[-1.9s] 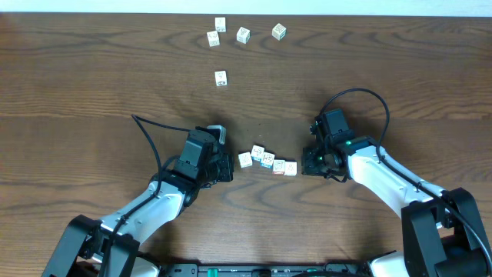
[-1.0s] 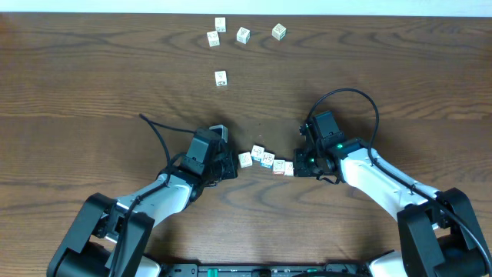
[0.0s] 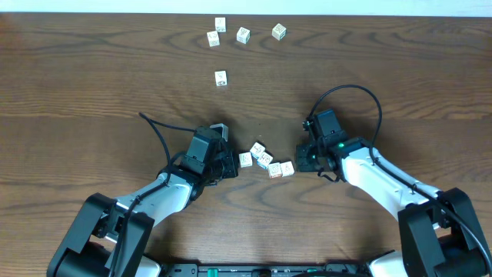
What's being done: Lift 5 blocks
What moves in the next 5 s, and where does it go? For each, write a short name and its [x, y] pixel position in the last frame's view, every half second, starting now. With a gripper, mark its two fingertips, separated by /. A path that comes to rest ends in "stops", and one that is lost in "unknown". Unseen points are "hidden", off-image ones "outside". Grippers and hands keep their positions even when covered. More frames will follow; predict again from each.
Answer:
robot's left gripper: [238, 161]/[239, 161] [229, 160]/[230, 160] [215, 157]/[215, 156] [209, 156]/[210, 155] stops
robot's right gripper: [302, 159]/[302, 159] [292, 121]/[292, 121] [266, 124]/[266, 124] [258, 140]/[258, 140] [255, 148]/[255, 148] [258, 153]/[258, 153] [255, 140]/[255, 140] [248, 132]/[248, 132] [241, 142]/[241, 142] [248, 144]/[248, 144] [250, 148]/[250, 148]

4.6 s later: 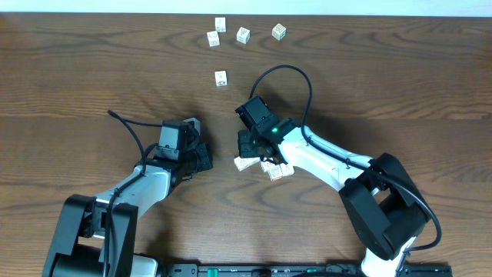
robot's left gripper: [209, 156]/[210, 156] [209, 156]/[210, 156] [209, 156]/[210, 156] [218, 162]/[219, 162] [238, 175]/[239, 175] [238, 174]/[238, 174] [235, 173]/[236, 173] [209, 162]/[210, 162] [204, 159]/[205, 159] stops
robot's right gripper: [249, 146]/[249, 146] [250, 149]/[250, 149] [250, 145]/[250, 145] [283, 138]/[283, 138] [306, 157]/[306, 157] [289, 171]/[289, 171] [279, 181]/[279, 181] [260, 171]/[260, 171] [263, 179]/[263, 179] [265, 171]/[265, 171] [268, 156]/[268, 156]

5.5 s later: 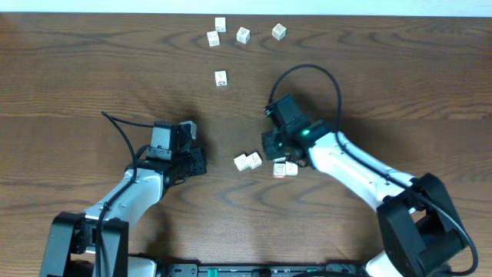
white picture block: [241, 162] [241, 162] [241, 162] [240, 163] [235, 161] [233, 161] stops
white block with blue side: [254, 160] [254, 160] [254, 160] [252, 161] [247, 161] stops
white block with blue side: [278, 155] [278, 155] [274, 156] [267, 160] [259, 163] [256, 164] stops
robot's left gripper: [204, 159]/[205, 159] [216, 169]/[217, 169] [217, 166]/[218, 166] [236, 169]/[237, 169] [230, 166]/[231, 166] [225, 164]/[226, 164] [218, 169]/[220, 169] stops
robot's right gripper: [273, 143]/[273, 143] [295, 139]/[295, 139] [279, 149]/[279, 149] [270, 152]/[270, 152] [264, 156]/[264, 156] [263, 157]/[263, 157] [277, 150]/[277, 150] [302, 144]/[302, 144] [310, 164]/[310, 164] [299, 169]/[299, 169] [292, 170]/[292, 170]

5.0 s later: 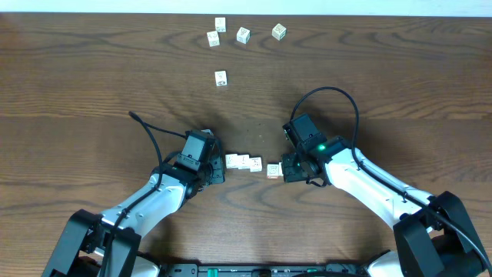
robot's right gripper: [292, 170]/[292, 170] [287, 167]/[287, 167] [292, 173]/[292, 173] [288, 174]/[288, 174] [288, 175]/[288, 175] [279, 188]/[279, 188] [272, 184]/[272, 184] [272, 187]/[272, 187] [269, 183]/[269, 183] [269, 180]/[269, 180] [267, 175]/[267, 175]

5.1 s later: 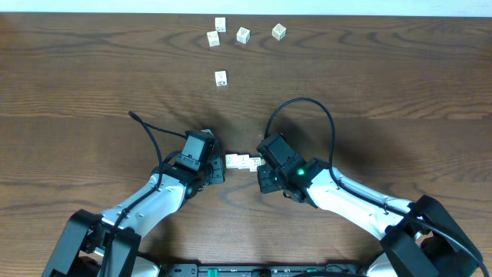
robot's right gripper: [267, 174]/[267, 174] [266, 171]/[266, 171] [263, 176]/[263, 176] [259, 174]/[259, 174] [258, 177]/[258, 177] [256, 174]/[256, 174] [255, 171]/[255, 171] [259, 177]/[259, 177] [260, 176]/[260, 176] [264, 175]/[264, 175] [267, 173]/[267, 173]

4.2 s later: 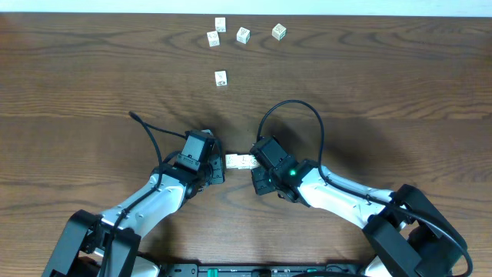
robot's right gripper: [262, 176]/[262, 176] [265, 174]/[265, 174] [267, 172]/[267, 172] [267, 172]/[267, 172] [268, 181]/[268, 181] [276, 183]/[276, 183] [277, 175]/[277, 175] [278, 174]/[278, 174] [291, 175]/[291, 175] [302, 160]/[302, 160] [296, 168]/[296, 168]

